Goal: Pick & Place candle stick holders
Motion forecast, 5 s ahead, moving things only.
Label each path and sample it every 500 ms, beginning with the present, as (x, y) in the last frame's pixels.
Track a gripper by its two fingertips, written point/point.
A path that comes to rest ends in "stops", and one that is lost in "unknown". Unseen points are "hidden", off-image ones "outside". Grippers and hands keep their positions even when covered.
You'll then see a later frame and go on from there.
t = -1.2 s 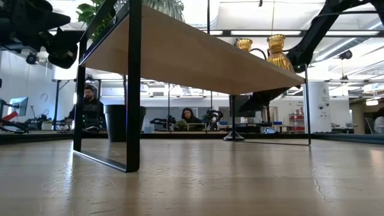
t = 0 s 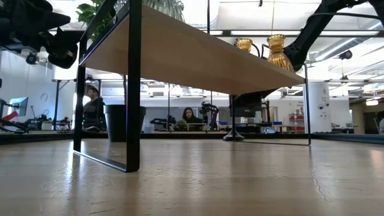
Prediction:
black candlestick holder: (234, 116) (256, 64) (266, 22) (278, 5) (263, 1) (257, 6) (256, 20) (256, 27) (257, 30) stops
robot's right gripper: (228, 106)/(228, 107) (235, 93)/(235, 93) (261, 19)/(261, 19) outside outside outside outside (246, 13)/(246, 13) (248, 16)/(248, 16) stops

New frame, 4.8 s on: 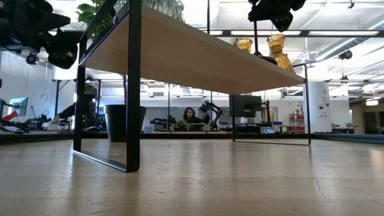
robot's right gripper: (248, 17)/(248, 17) (247, 11)/(246, 17) (254, 13)/(252, 23) outside outside outside (310, 27)/(310, 27) (328, 32)/(328, 32) (323, 47)/(323, 47) (316, 70)/(316, 70) (312, 63)/(311, 63)

